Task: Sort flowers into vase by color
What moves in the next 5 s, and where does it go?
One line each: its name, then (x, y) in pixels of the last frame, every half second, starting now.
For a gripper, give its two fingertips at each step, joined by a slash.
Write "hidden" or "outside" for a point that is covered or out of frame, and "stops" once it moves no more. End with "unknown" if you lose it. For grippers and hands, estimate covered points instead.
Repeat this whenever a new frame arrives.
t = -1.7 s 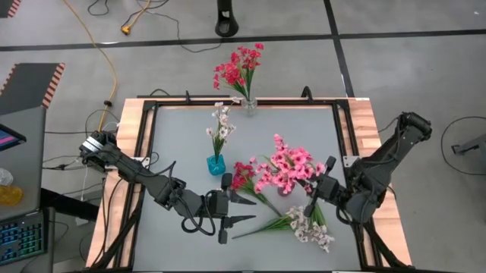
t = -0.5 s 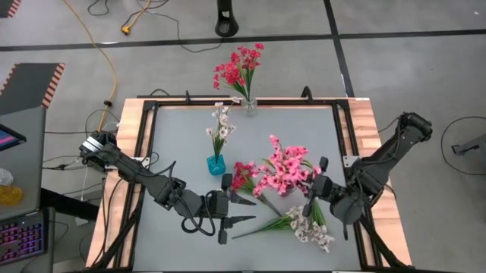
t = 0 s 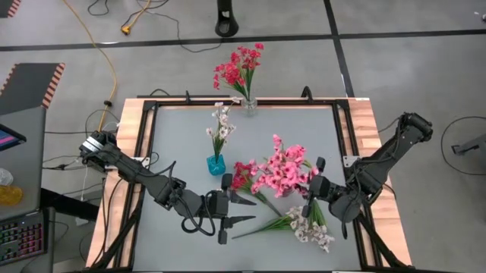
pink flower bunch: (283, 168) (282, 175) (280, 182) (279, 183) (277, 181) (278, 178) (283, 175) (287, 173) (290, 172) (293, 172) (295, 171)
robot's left gripper: (256, 206)/(255, 216) (256, 206)/(255, 216) (256, 206)/(255, 216) (256, 205)/(255, 216) (257, 200)/(257, 211) (254, 196)/(254, 207) (245, 190)/(244, 201) stops
robot's right gripper: (286, 181)/(287, 177) (286, 197)/(288, 185) (286, 192)/(287, 183) (286, 190)/(286, 185) (284, 181)/(284, 180) (288, 178)/(288, 176) (292, 177)/(292, 176) (293, 183)/(293, 180) (293, 187)/(295, 179) (301, 196)/(302, 186) (311, 191)/(312, 182)

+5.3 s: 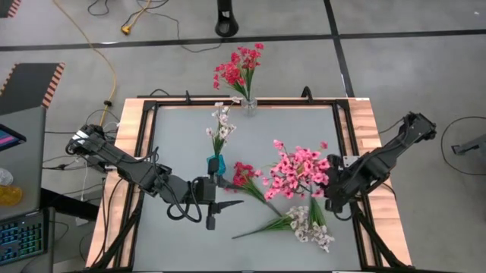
white flower bunch: (317, 224) (317, 224) (317, 224) (317, 224) (317, 224) (317, 224) (325, 221) (334, 222) (340, 235) (331, 251) (315, 259)
robot's left gripper: (244, 190)/(243, 200) (241, 191)/(240, 201) (238, 191)/(238, 201) (238, 191)/(238, 201) (238, 191)/(238, 201) (238, 191)/(238, 201) (238, 191)/(238, 201) (238, 191)/(238, 201) (238, 191)/(238, 201) (237, 208)/(235, 218) (246, 231)/(243, 241)
robot's right gripper: (319, 189)/(320, 181) (332, 182)/(333, 175) (326, 186)/(329, 181) (319, 192)/(323, 188) (313, 198)/(317, 195) (312, 201)/(317, 197) (315, 201)/(317, 200) (321, 200)/(321, 199) (327, 216)/(327, 215) (313, 237)/(314, 236) (297, 249)/(297, 248)

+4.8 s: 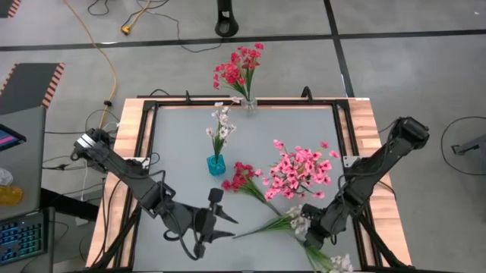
white flower bunch: (321, 259) (306, 259) (293, 259) (289, 257) (287, 256) (290, 255) (286, 260) (274, 263) (260, 244) (234, 186) (215, 138)
robot's left gripper: (238, 223)/(235, 233) (255, 239)/(252, 248) (267, 240)/(264, 249) (275, 237)/(272, 245) (275, 232)/(273, 239) (274, 234)/(273, 236) (273, 236)/(273, 237) (259, 249)/(258, 250) (235, 225)/(235, 225) (213, 174)/(213, 174) (216, 151)/(216, 152)
robot's right gripper: (305, 246)/(305, 245) (285, 251)/(285, 250) (280, 247)/(280, 247) (275, 242)/(276, 242) (275, 241)/(275, 241) (273, 239)/(274, 240) (273, 240)/(275, 240) (284, 252)/(285, 250) (293, 256)/(294, 253) (291, 253)/(291, 250) (291, 253)/(291, 250)

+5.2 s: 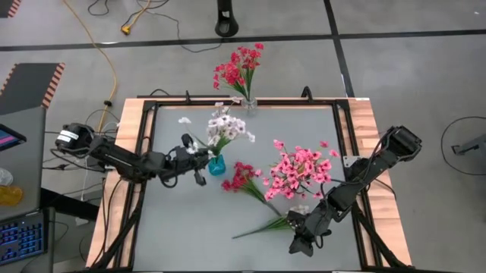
white flower bunch: (218, 136) (223, 139) (228, 143) (233, 146) (233, 155) (232, 162) stops
robot's left gripper: (218, 150)/(218, 151) (220, 150)/(220, 151) (220, 151)/(221, 153) (217, 152)/(220, 163) (209, 156)/(212, 168) (207, 171)/(207, 185) (210, 194)/(208, 207) (246, 224)/(246, 239) (269, 226)/(270, 240) (270, 218)/(272, 230) (268, 218)/(270, 230)

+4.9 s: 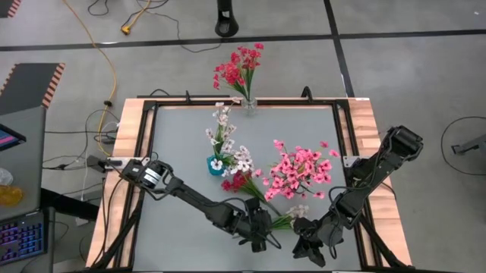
white flower bunch: (283, 223) (283, 223) (284, 223) (275, 228) (267, 233) (257, 235) (273, 239) (284, 237) (282, 236) (266, 221) (241, 197)
robot's left gripper: (269, 218)/(271, 230) (268, 220)/(270, 232) (270, 223)/(271, 226) (264, 228)/(264, 228) (243, 236)/(243, 236) (239, 238)/(239, 238) (254, 239)/(254, 239) (265, 238)/(265, 239) (268, 240)/(268, 241) (269, 237)/(269, 238) (251, 216)/(251, 216)
robot's right gripper: (295, 258)/(294, 254) (295, 258)/(294, 253) (295, 258)/(294, 253) (295, 258)/(294, 253) (293, 256)/(293, 251) (284, 245)/(284, 240) (274, 237)/(274, 231) (271, 234)/(271, 229) (271, 235)/(270, 229) (270, 233)/(269, 228) (275, 240)/(273, 234)

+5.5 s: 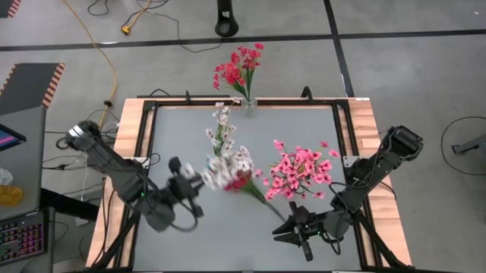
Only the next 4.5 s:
white flower bunch: (215, 173) (192, 149) (191, 140) (199, 145) (206, 149) stops
robot's left gripper: (213, 177)/(213, 177) (200, 149)/(200, 149) (205, 146)/(205, 146) (208, 150)/(210, 152) (207, 150)/(212, 159) (204, 158)/(208, 168) (196, 165)/(198, 175) (195, 170)/(196, 181) stops
robot's right gripper: (274, 239)/(273, 233) (274, 238)/(273, 233) (273, 236)/(273, 231) (273, 237)/(273, 231) (273, 237)/(273, 231) (273, 235)/(272, 230) (269, 234)/(268, 221) (273, 237)/(272, 223) (269, 229)/(271, 215) (256, 215)/(261, 203)

